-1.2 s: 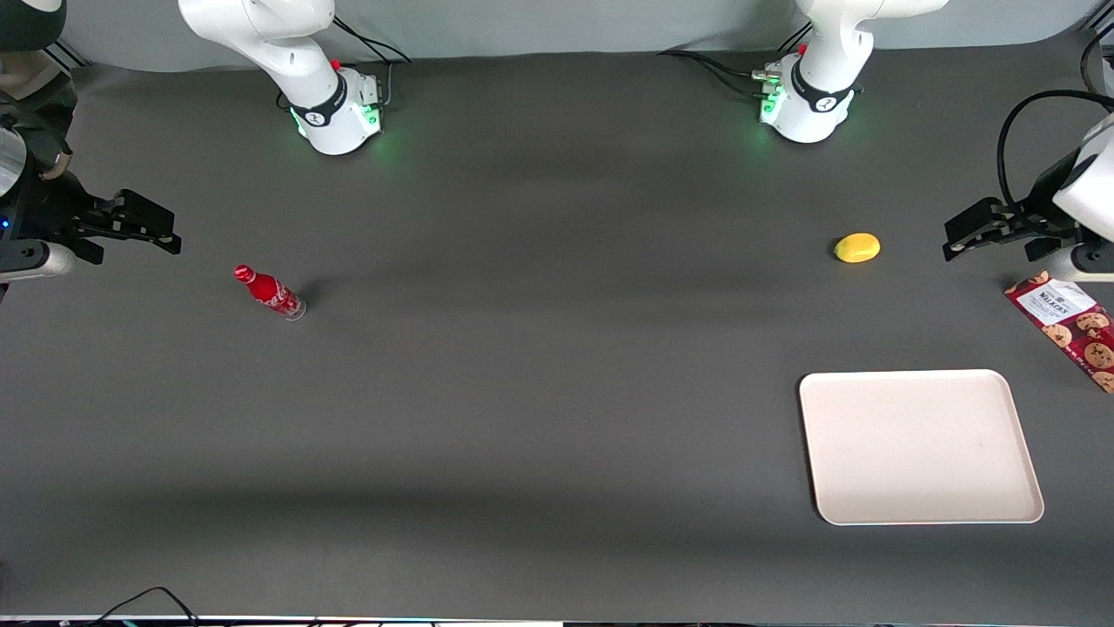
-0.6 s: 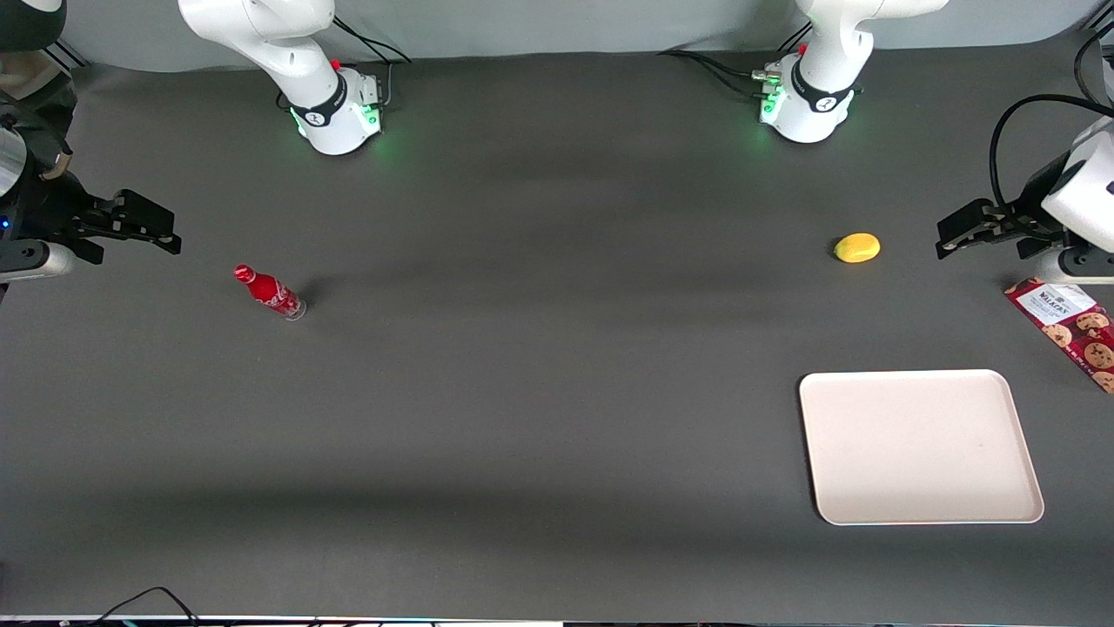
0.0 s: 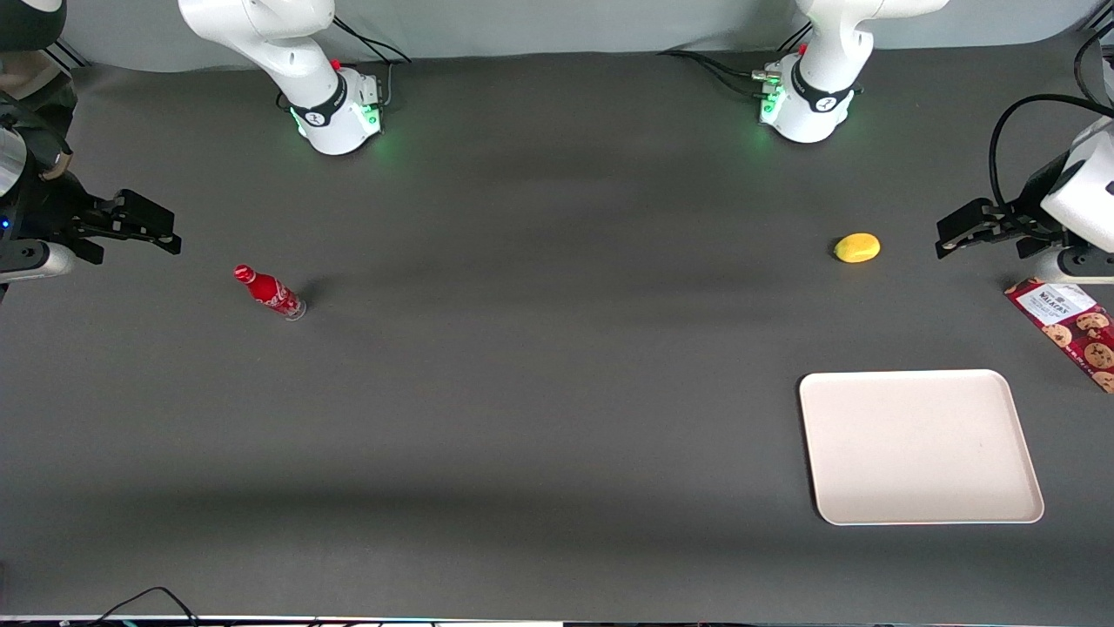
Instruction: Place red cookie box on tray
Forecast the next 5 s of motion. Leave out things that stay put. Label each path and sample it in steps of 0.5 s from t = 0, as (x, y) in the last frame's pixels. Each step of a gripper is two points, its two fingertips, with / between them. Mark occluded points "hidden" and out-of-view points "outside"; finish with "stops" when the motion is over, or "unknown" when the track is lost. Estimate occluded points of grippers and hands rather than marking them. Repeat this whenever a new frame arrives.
red cookie box: (1079, 331) (1079, 331) (1079, 331) (1079, 331) (1079, 331) (1079, 331) (1079, 331) (1079, 331) (1083, 331) (1094, 327) (1112, 319)
gripper: (943, 255)/(1017, 255) (943, 255)/(1017, 255) (1011, 252)/(1083, 242) outside outside outside (1103, 343)/outside (1064, 346)/(1093, 322) (1070, 338)/(1079, 330) (1099, 341)/(1102, 339) outside

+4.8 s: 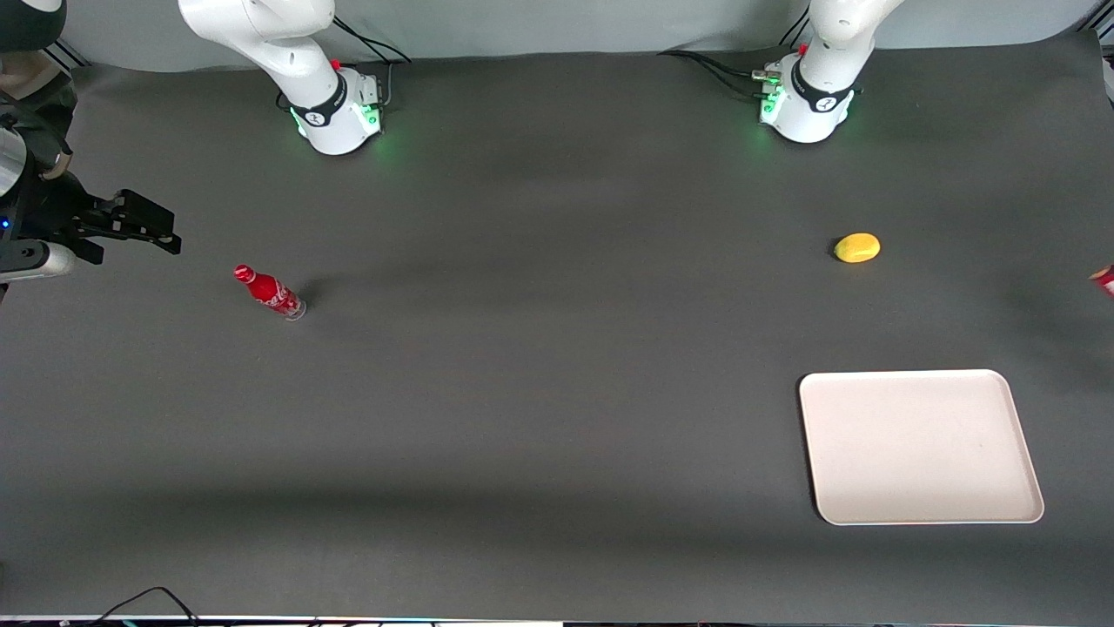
red cookie box: (1112, 319) hidden hidden (1094, 383) (1056, 424) (1037, 440) (1025, 443) stops
gripper: outside outside outside (1090, 388)/(1096, 389) (1044, 430)/(1049, 430) (1016, 442)/(1020, 442) (1005, 447)/(1012, 447) (986, 447)/(1032, 446) (1011, 444)/(1065, 443) outside (1029, 264)/(1100, 256)

